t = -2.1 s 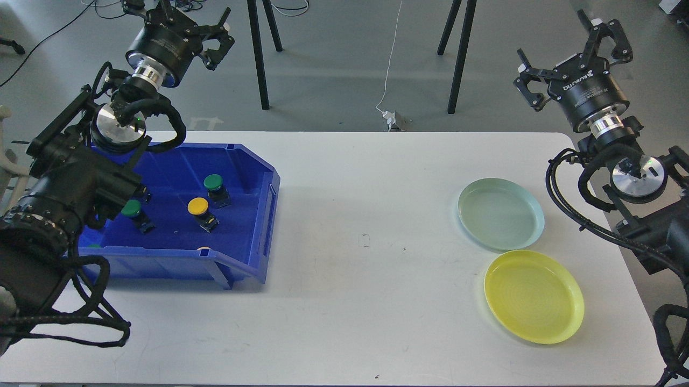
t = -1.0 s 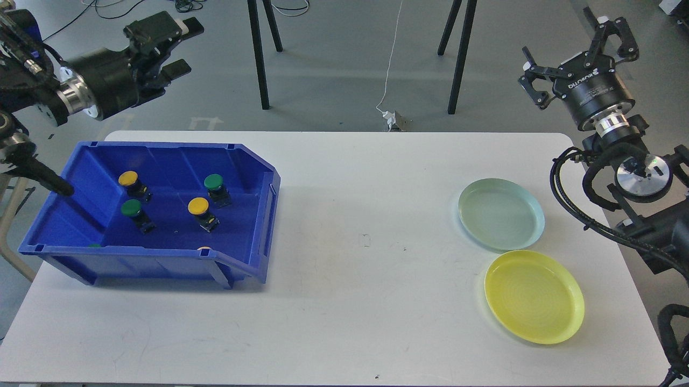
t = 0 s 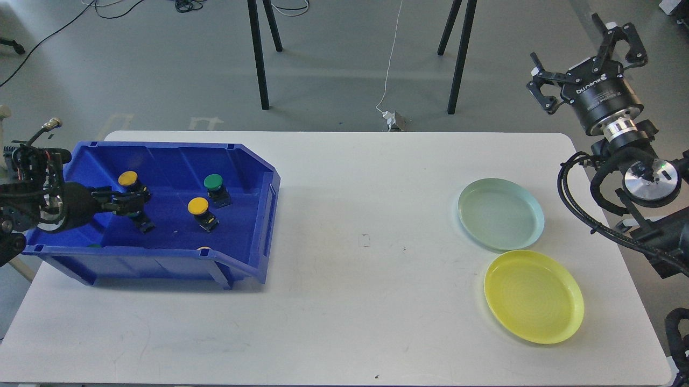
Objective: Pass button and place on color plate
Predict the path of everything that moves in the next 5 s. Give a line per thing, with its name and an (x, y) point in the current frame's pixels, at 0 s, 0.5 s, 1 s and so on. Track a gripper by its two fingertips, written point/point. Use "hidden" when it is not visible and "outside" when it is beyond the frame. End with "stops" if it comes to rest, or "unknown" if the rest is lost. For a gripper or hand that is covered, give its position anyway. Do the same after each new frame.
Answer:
green push button: (137, 216) (137, 216) (137, 216) (136, 216) (128, 178) (155, 110) (268, 72) (329, 62) (338, 64) (346, 66) (383, 89)
robot's left gripper: (142, 201)/(108, 198) (142, 213)/(113, 211) (138, 210)/(120, 208) (136, 211)/(118, 210) (120, 169)/(108, 169) (121, 91)/(113, 92) (268, 62)/(264, 62) (327, 48)/(324, 49) (334, 50)/(331, 51) (332, 50)/(329, 51) (338, 49)/(317, 55)
robot's right gripper: (593, 15)/(536, 51) (593, 18)/(536, 54) (593, 19)/(536, 54) (595, 19)/(538, 55) (597, 19)/(540, 54) (600, 8)/(542, 45) (530, 18)/(479, 62) (408, 63)/(380, 111) (376, 59)/(349, 104) (356, 63)/(347, 78) (353, 67)/(349, 74)

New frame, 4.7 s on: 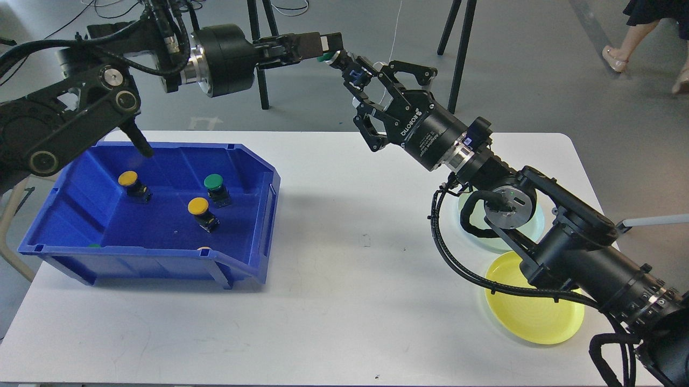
green push button: (348, 67) (398, 99) (449, 131) (488, 171) (505, 204) (505, 205) (503, 198) stops
robot's left gripper: (332, 50)/(328, 51) (341, 34)/(314, 43) outside outside/(248, 3) outside outside outside outside/(185, 39) (237, 127)/(202, 115) (219, 184)/(188, 165) (210, 209)/(184, 193)
robot's right gripper: (354, 64)/(347, 75) (354, 67)/(350, 74) (438, 91)/(435, 98) (497, 186)/(496, 192) (510, 200)/(509, 209) (516, 199)/(515, 221) (548, 134)/(534, 175) (624, 39)/(578, 84) (650, 16)/(592, 60) (642, 17)/(580, 54) (647, 27)/(586, 63)

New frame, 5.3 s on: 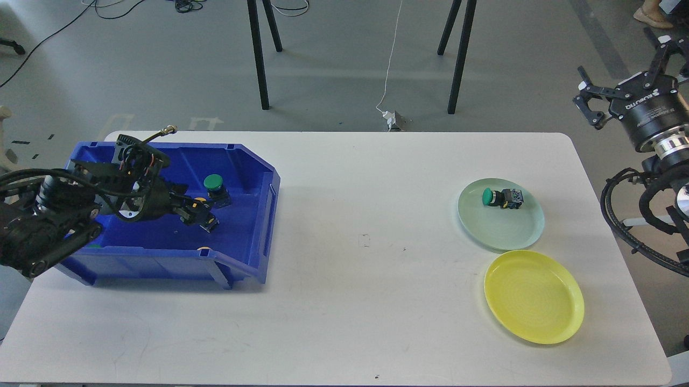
yellow push button: (202, 214) (203, 214) (206, 212) (245, 159) (295, 94) (356, 95) (388, 105) (389, 106) (388, 108) (394, 111) (440, 126)
robot's left gripper: (207, 208)/(183, 194) (208, 215)/(190, 204) (205, 211)/(194, 204) (197, 169)/(185, 161) (260, 90)/(253, 87) (362, 80)/(358, 77) (381, 104)/(377, 101) (380, 102)/(376, 100) (380, 103)/(376, 100) (387, 110)/(361, 94) (378, 79)/(346, 67)
robot's right gripper: (646, 28)/(585, 64) (646, 29)/(585, 64) (646, 31)/(585, 66) (648, 29)/(587, 65) (633, 25)/(573, 63) (496, 70)/(461, 114) (442, 74)/(415, 117) (398, 97)/(380, 133) (384, 102)/(379, 114) (390, 99)/(384, 111) (417, 102)/(411, 114)

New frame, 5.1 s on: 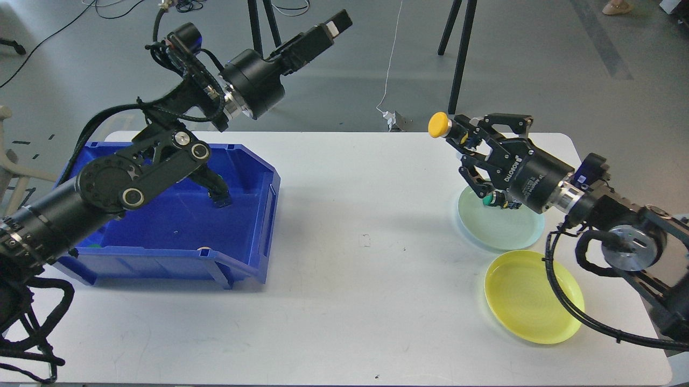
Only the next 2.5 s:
yellow push button: (454, 130) (503, 191) (523, 241) (534, 276) (530, 271) (527, 267)
robot's left gripper: (356, 40)/(328, 47) outside/(259, 17) outside/(240, 35) outside/(239, 34) outside/(240, 34) outside/(228, 36)
robot's right gripper: (442, 113)/(436, 125) (527, 223)/(525, 234) (545, 268)/(545, 280) (545, 263)/(544, 292) (570, 215)/(562, 257) (688, 14)/(627, 65)

